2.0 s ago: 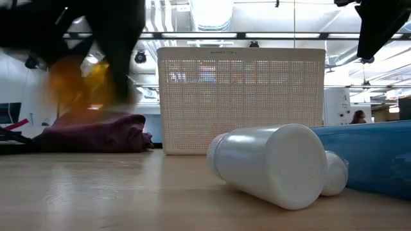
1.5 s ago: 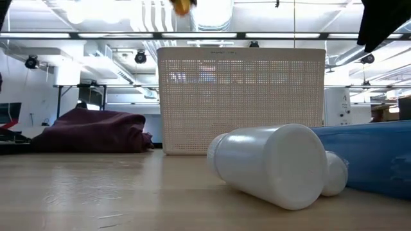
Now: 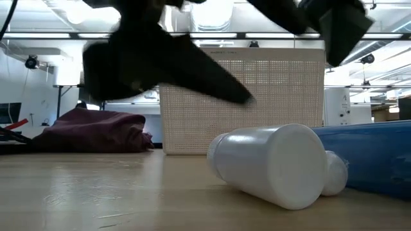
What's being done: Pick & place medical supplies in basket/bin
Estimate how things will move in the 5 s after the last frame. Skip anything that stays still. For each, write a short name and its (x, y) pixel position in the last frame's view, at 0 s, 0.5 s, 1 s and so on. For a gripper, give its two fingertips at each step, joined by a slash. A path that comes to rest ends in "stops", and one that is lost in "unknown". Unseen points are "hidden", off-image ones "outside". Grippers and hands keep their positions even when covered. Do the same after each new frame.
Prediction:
white plastic pill bottle: (268, 165) (226, 165) (174, 166) hidden hidden hidden hidden hidden hidden hidden hidden
wrapped white gauze roll: (308, 170) (299, 167) stops
robot's left gripper: (254, 97)/(310, 33) (178, 112)/(240, 81) (146, 142)/(227, 106) (112, 187)/(149, 186) outside (203, 47)/(217, 35) outside outside (114, 70)/(128, 27) (128, 65)/(138, 19) (251, 42)/(255, 32)
robot's right gripper: outside/(334, 66) (400, 42)/(319, 76) (362, 58)/(302, 78) (338, 87)/(304, 85) (317, 8)/(318, 21) (342, 27)/(340, 45) (385, 19)/(355, 50) (405, 16)/(341, 59) (296, 83)/(291, 112) outside/(394, 91) outside

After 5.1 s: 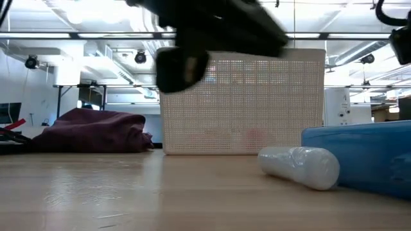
wrapped white gauze roll: (299, 167) (293, 167) (287, 167) (270, 169) (166, 169) (145, 168) (147, 168) stops
blue first aid box: (366, 158) (362, 161) (358, 162) (351, 164) (342, 136) (331, 99) (331, 130) (331, 160) (330, 160) (334, 159) (329, 152)
robot's left gripper: (289, 47)/(290, 45) outside (368, 110)/(368, 110) (302, 129)/(302, 129) (279, 159)/(279, 159) (272, 167)/(272, 167) (237, 193)/(237, 193) (234, 214)/(234, 214) (322, 177)/(322, 177) (328, 128)/(328, 128) (304, 110)/(304, 110)
robot's right gripper: outside outside outside outside outside outside/(320, 18) outside/(306, 20) (366, 28)/(369, 58) outside outside outside

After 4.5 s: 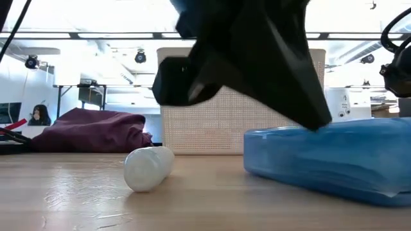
blue first aid box: (334, 159) (329, 152) (324, 145) (323, 130) (329, 102) (328, 95) (325, 93) (330, 93) (329, 81) (301, 50) (249, 3)
robot's left gripper: (328, 128)/(328, 128) (304, 110)/(304, 110) (277, 187)/(277, 187) (275, 189)/(275, 189) (279, 185)/(279, 185) (284, 175)/(284, 175) (284, 168)/(284, 168) (279, 165)/(279, 165) (258, 175)/(258, 175) (158, 79)/(158, 79) (117, 35)/(117, 35)
robot's right gripper: outside outside (398, 127)/(410, 140) (336, 15)/(342, 39) outside/(326, 31) outside/(321, 40) outside/(313, 28) (267, 24)/(308, 56) (292, 53)/(327, 74) (287, 26)/(302, 41) outside

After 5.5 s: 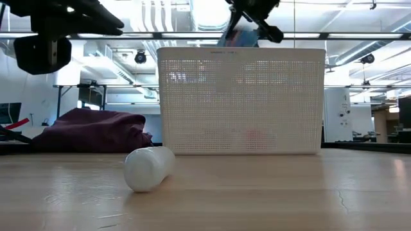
wrapped white gauze roll: (149, 168) (149, 168) (149, 168) (149, 168) (148, 171) (141, 171) (134, 171) (156, 111) (186, 36) hidden hidden
robot's left gripper: (123, 29)/(123, 26) (122, 37)/(124, 28) (127, 85)/(140, 70) (168, 142)/(195, 136) (159, 111)/(187, 103) (135, 120)/(187, 107) (121, 183)/(177, 173) (156, 144)/(161, 143) outside (196, 35)/(211, 30) outside
robot's right gripper: (227, 40)/(239, 49) (250, 17)/(266, 31) (315, 4)/(334, 18) (354, 16)/(368, 28) (376, 18)/(383, 30) (378, 26)/(385, 37) (375, 27)/(383, 37) (373, 26)/(382, 37) (365, 24)/(380, 35) (364, 24)/(381, 35) (359, 19)/(369, 33)

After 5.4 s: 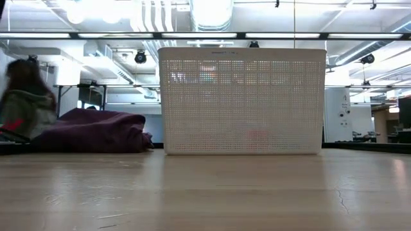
robot's left gripper: outside outside outside (94, 22)/outside (101, 32)/(87, 8) (104, 56)/(92, 36) (106, 77)/(96, 60) (106, 95)/(96, 82) (104, 106)/(95, 94) stops
robot's right gripper: outside outside outside outside outside/(340, 20) (355, 24)/(334, 49) (355, 32)/(334, 55) (342, 33)/(323, 54) (377, 17)/(337, 45) (376, 28)/(336, 40) (376, 27)/(335, 40)

